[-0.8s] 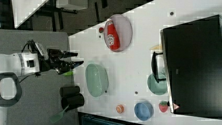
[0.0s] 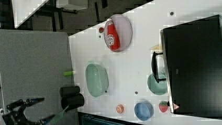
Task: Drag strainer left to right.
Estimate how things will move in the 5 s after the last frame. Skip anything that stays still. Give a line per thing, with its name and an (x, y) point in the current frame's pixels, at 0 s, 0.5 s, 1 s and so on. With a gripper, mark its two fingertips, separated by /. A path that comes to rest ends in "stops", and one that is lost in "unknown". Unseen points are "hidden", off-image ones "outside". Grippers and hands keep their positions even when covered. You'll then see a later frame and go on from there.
green oval strainer: (97, 80) (97, 80) (97, 80) (97, 80) (97, 80) (97, 79) (98, 79) (101, 78) (106, 77) (114, 75) (122, 74)
robot gripper: (44, 99)/(55, 115) (64, 89)/(72, 101) (80, 82)/(85, 92) (90, 79)/(93, 90) (99, 77)/(101, 88) (100, 74)/(101, 87) (100, 72)/(102, 86) (104, 70)/(106, 85) (110, 68)/(112, 83) (119, 66)/(120, 82) (128, 63)/(129, 80)

